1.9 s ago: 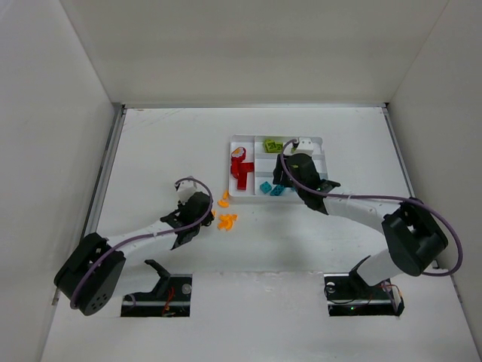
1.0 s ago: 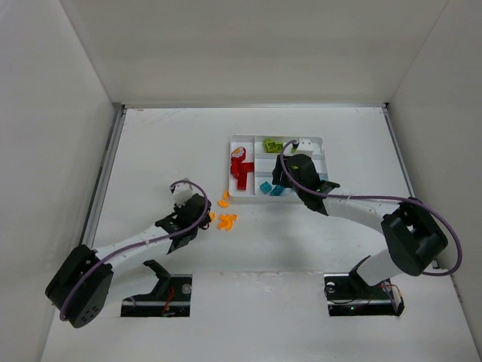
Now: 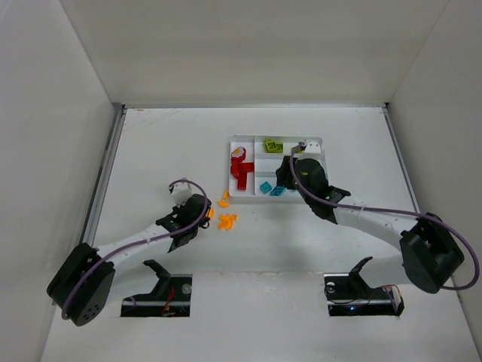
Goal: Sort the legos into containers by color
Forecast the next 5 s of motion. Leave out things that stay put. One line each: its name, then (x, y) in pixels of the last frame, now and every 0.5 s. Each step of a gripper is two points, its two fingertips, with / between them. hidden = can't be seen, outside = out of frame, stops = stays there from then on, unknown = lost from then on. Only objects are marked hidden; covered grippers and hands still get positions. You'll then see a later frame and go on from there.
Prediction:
round orange lego piece: (209, 213) (241, 185) (269, 161) (273, 161) (271, 165) stops
robot's left gripper: (198, 213)/(201, 212) (228, 176)/(230, 175) (263, 160)/(265, 160) (267, 159)/(270, 158) (258, 164)/(264, 162) (217, 198)/(224, 196) (219, 199)/(227, 198) (220, 190)/(227, 189) (215, 187)/(220, 187) (211, 186)/(220, 184) (212, 187)/(215, 187)
robot's right gripper: (277, 171)/(291, 171) (303, 162)/(311, 165) (304, 164)/(310, 166) (302, 163)/(310, 166) (302, 164)/(309, 166) (294, 168)/(300, 170) (288, 169)/(294, 171) (284, 170)/(290, 171) (283, 170)/(289, 171) (281, 170)/(288, 172) (270, 172)/(280, 173)

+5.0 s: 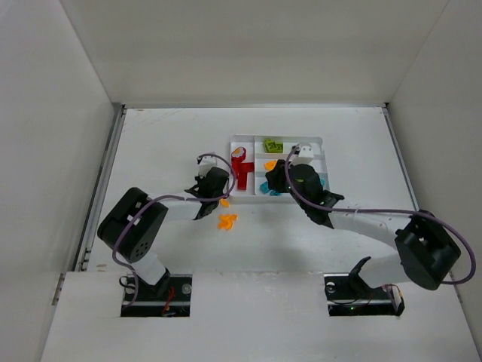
small orange lego slope: hidden (202, 175) (200, 181) (191, 180) (188, 180) (199, 185) (215, 182) (242, 168) hidden (267, 167) (266, 168)
curved orange lego piece: (223, 204) (223, 204) hidden hidden hidden hidden hidden (280, 168) stops
robot's left gripper: (212, 187)/(215, 187) (199, 181)/(202, 180) (198, 187)/(201, 185) (187, 186)/(190, 184) (187, 186)/(189, 185) (195, 190)/(197, 189) (210, 193)/(213, 192) (240, 172)/(243, 171) (264, 163)/(268, 163) (264, 164)/(271, 164) (229, 183)/(235, 183)
robot's right gripper: (267, 174)/(277, 174) (225, 207)/(236, 200) (220, 205)/(231, 199) (219, 205)/(227, 201) (220, 206)/(222, 205) (252, 168)/(255, 168) (286, 160)/(293, 161) (297, 167)/(306, 170) (300, 176)/(308, 178) (300, 172)/(308, 174) (258, 194)/(263, 194)

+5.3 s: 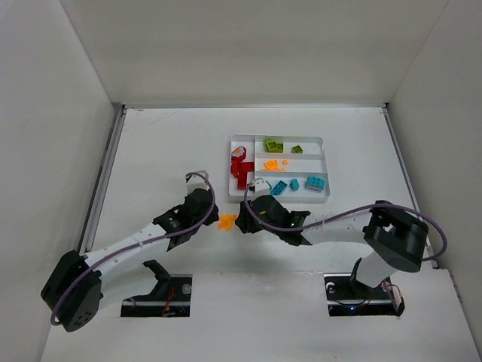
curved orange lego piece: (229, 225) (229, 225) (232, 225) (244, 212) (269, 181) (288, 163) (288, 167) hidden hidden (289, 167) (289, 167)
robot's left gripper: (211, 208)/(217, 208) (206, 214)/(213, 213) (208, 216)/(216, 215) (211, 220)/(221, 219) (212, 227)/(222, 227) (213, 225)/(224, 226) (214, 223)/(224, 225) (216, 220)/(227, 221) (219, 217)/(224, 218) (206, 205)/(211, 204) (206, 205)/(211, 204)
robot's right gripper: (236, 221)/(243, 218) (229, 223)/(234, 222) (234, 222)/(235, 222) (239, 217)/(239, 217) (274, 177)/(274, 177) (289, 159)/(290, 160) (282, 161)/(289, 162) (263, 185)/(271, 185) (253, 201)/(260, 200) (233, 217)/(242, 213) (231, 219)/(239, 215)

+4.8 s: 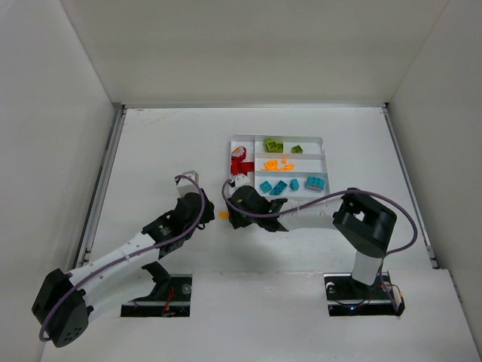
curved orange lego piece: hidden (204, 196) (209, 189) hidden hidden (275, 164) stops
robot's left gripper: (207, 205)/(212, 204) (201, 199)/(206, 198) (204, 195)/(209, 194) (240, 171)/(245, 171) (263, 158)/(269, 157) (255, 158)/(265, 157) (221, 194)/(232, 193) (218, 213)/(230, 214) (215, 216)/(229, 218) (219, 211)/(233, 212) (220, 211)/(231, 212)
robot's right gripper: (230, 219)/(239, 215) (231, 216)/(236, 213) (238, 217)/(243, 215) (268, 185)/(273, 184) (283, 184)/(288, 184) (282, 174)/(286, 175) (278, 158)/(286, 160) (282, 156)/(296, 159) (277, 165)/(291, 167) stops

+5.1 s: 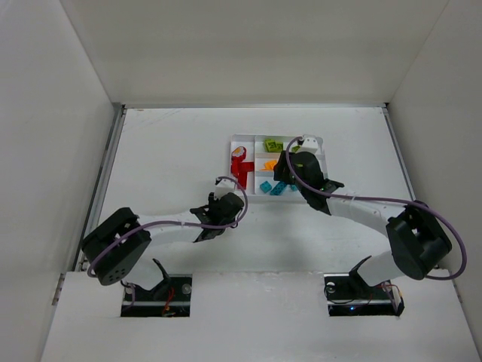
curved orange lego piece: hidden (220, 236) hidden hidden hidden hidden hidden hidden hidden hidden (260, 167)
robot's left gripper: (220, 211)/(230, 212) (217, 213)/(229, 214) (210, 232)/(225, 233) (209, 234)/(225, 235) (211, 235)/(224, 236) (214, 232)/(227, 233) (236, 201)/(248, 202) (261, 171)/(273, 171) (262, 160)/(276, 160) (248, 156)/(265, 155) (184, 191)/(199, 183)
robot's right gripper: (275, 167)/(289, 168) (279, 166)/(294, 167) (278, 167)/(293, 169) (278, 167)/(293, 169) (278, 167)/(293, 169) (278, 167)/(293, 168) (329, 162)/(332, 163) (346, 177)/(351, 183) (342, 179)/(351, 189) (340, 181)/(350, 191) (344, 189)/(348, 194)

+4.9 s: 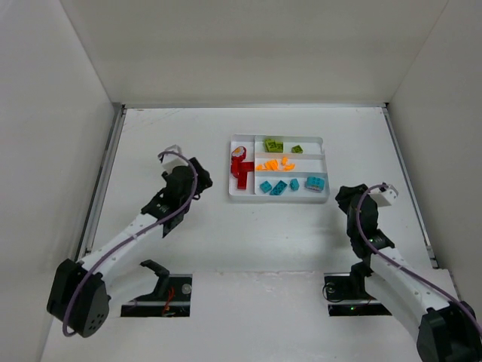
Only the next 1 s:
robot's left gripper: (191, 179)/(207, 173) (177, 209)/(193, 199) (181, 211)/(196, 202)
robot's right gripper: (343, 187)/(348, 192) (347, 187)/(356, 198) (346, 189)/(357, 202)

